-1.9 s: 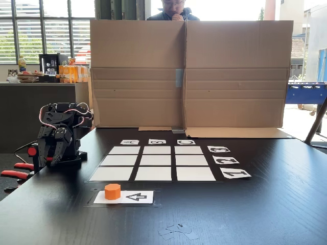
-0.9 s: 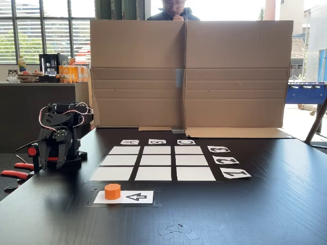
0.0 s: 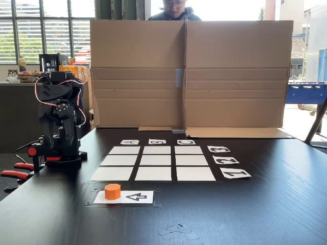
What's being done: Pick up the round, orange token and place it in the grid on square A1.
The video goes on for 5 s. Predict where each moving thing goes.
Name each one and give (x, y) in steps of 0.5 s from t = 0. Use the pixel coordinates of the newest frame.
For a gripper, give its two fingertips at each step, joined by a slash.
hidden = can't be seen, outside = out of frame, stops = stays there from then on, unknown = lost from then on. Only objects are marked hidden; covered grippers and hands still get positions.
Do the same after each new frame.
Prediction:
orange token: (112, 191) (112, 191) (112, 191) (112, 191) (112, 191) (112, 191) (112, 191) (111, 191) (110, 191) (108, 191) (105, 186)
black robot gripper: (51, 150)/(69, 146) (62, 151)/(81, 146) (71, 153)/(89, 150) (79, 164)/(100, 160) (88, 176)/(117, 170) (94, 184)/(123, 178) (96, 189)/(123, 183) (96, 192)/(121, 187) (97, 195)/(120, 191) (97, 196)/(117, 193) (96, 191)/(114, 188)

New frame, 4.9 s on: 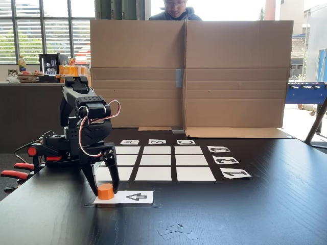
orange token: (106, 191) (101, 166) (96, 141) (95, 138) (99, 148) (102, 158) (103, 165) (105, 169) (108, 170) (110, 169) (112, 169)
black robot gripper: (97, 197)/(115, 193) (92, 171)/(110, 168) (88, 146)/(105, 142) (87, 142)/(104, 138) (91, 152)/(107, 149) (95, 162)/(110, 158) (96, 169)/(111, 166) (98, 174)/(113, 170) (101, 175)/(115, 170) (104, 174)/(118, 170) (103, 175)/(122, 168)

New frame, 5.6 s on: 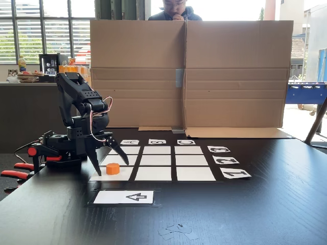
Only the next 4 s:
black robot gripper: (101, 176)/(128, 165) (101, 166)/(131, 154) (84, 141)/(117, 128) (48, 112)/(83, 101) (24, 120)/(44, 116) (26, 145)/(39, 146) (29, 163)/(36, 166) (30, 166)/(36, 171) (30, 166)/(36, 171)

